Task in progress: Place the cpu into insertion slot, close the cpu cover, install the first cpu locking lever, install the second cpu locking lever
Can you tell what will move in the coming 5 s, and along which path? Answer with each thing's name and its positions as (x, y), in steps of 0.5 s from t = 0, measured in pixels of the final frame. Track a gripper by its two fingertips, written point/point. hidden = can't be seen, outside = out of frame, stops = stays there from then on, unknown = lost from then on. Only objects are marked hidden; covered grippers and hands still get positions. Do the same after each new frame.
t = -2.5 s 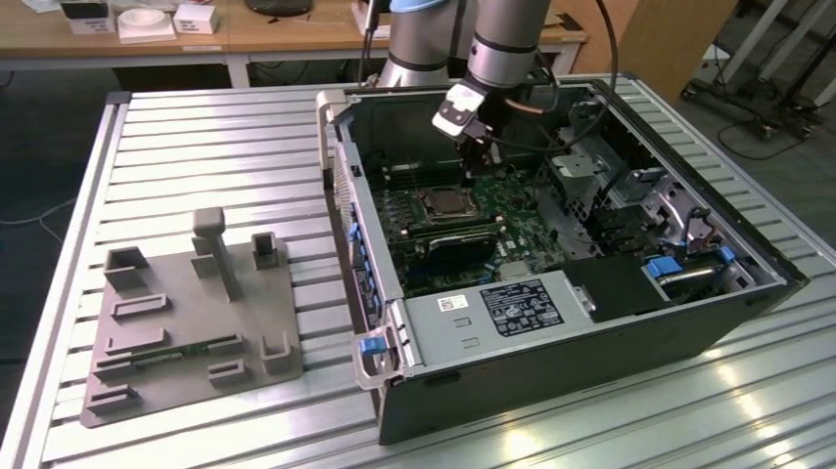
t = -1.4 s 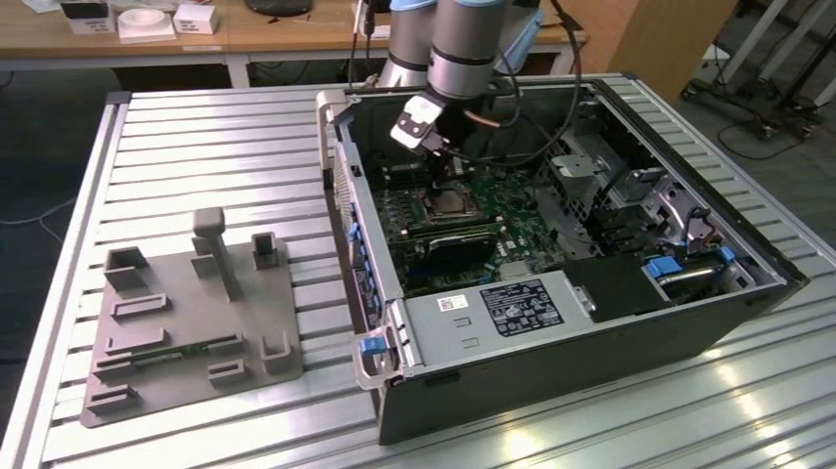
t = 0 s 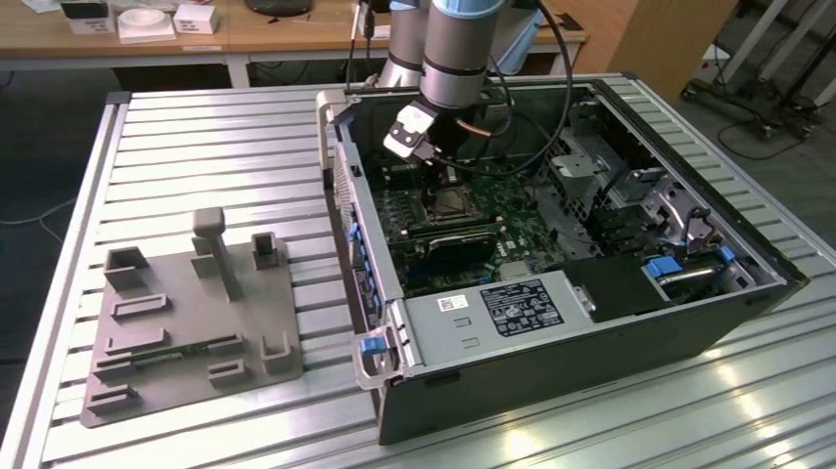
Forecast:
gripper: (430, 205)/(430, 205) (430, 204)/(430, 204) (431, 201)/(431, 201) (432, 201)/(432, 201) (433, 201)/(433, 201) (437, 200)/(437, 200) (443, 200)/(443, 200) stops

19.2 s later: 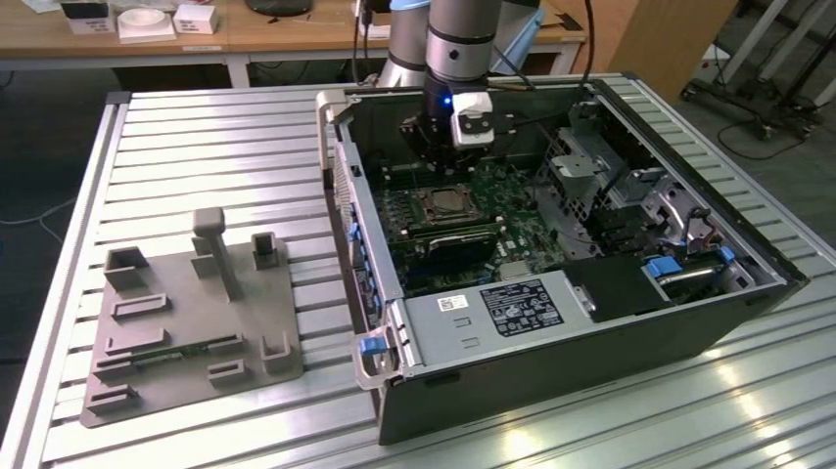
gripper: (440, 186)/(440, 186) (439, 184)/(439, 184) (431, 185)/(431, 185) (426, 186)/(426, 186) (426, 186)/(426, 186) (425, 186)/(425, 186) (422, 186)/(422, 186) stops

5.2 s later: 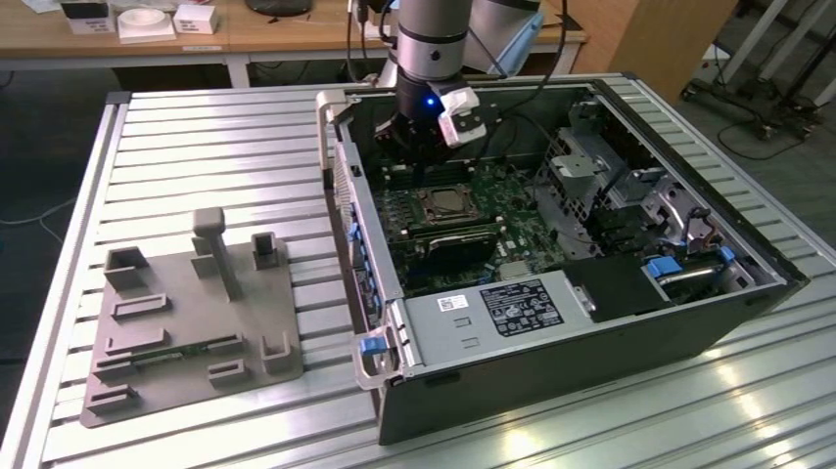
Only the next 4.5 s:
gripper: (419, 185)/(418, 185) (419, 185)/(418, 185) (418, 185)/(418, 185) (417, 185)/(416, 185) (414, 183)/(414, 183) (412, 180)/(412, 180) (410, 178)/(410, 178) (409, 176)/(409, 176) stops

